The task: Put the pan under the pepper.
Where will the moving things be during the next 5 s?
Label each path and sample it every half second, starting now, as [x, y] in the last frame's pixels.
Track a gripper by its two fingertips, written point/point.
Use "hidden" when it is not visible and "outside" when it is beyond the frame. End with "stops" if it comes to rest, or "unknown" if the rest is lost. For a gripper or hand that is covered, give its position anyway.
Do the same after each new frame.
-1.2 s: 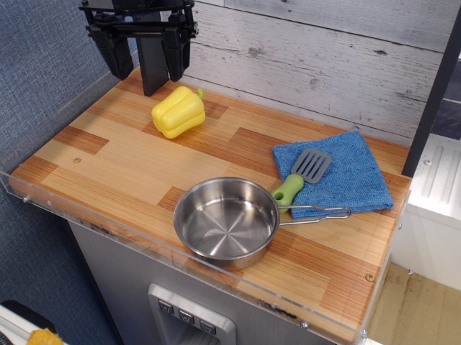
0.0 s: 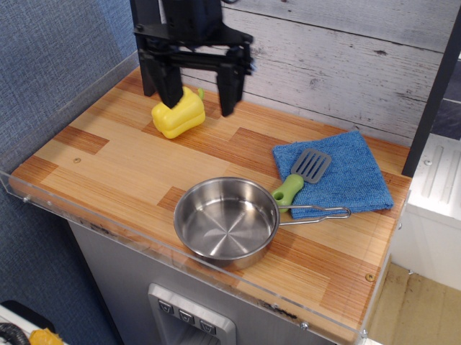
steel pan with wire handle: [230, 223] [230, 223] [230, 223] [230, 223] [230, 223] [224, 220] [208, 196] [189, 168] [157, 149] [135, 129] [119, 135]
black robot gripper: [171, 107]/[227, 116] [164, 132]/[219, 142] [157, 157]/[210, 167] [149, 183]/[202, 193] [156, 206]/[200, 216] [166, 216]/[189, 223] [153, 198]/[169, 203] [135, 174]/[148, 179] [105, 157]/[118, 161] [86, 140]/[98, 144] [75, 141]/[87, 145]

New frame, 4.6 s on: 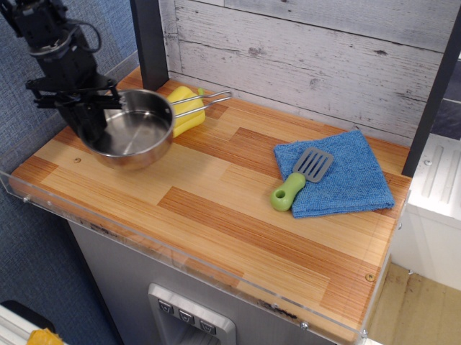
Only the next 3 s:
steel pan with wire handle: [130, 129] [116, 137] [131, 158] [143, 164] [155, 169] [149, 167] [148, 169]
black robot gripper: [82, 139]/[94, 143] [74, 142]/[85, 145] [90, 159]/[102, 162] [100, 163]/[112, 166] [109, 167]/[122, 170] [103, 169]/[115, 172] [97, 168]/[120, 172]

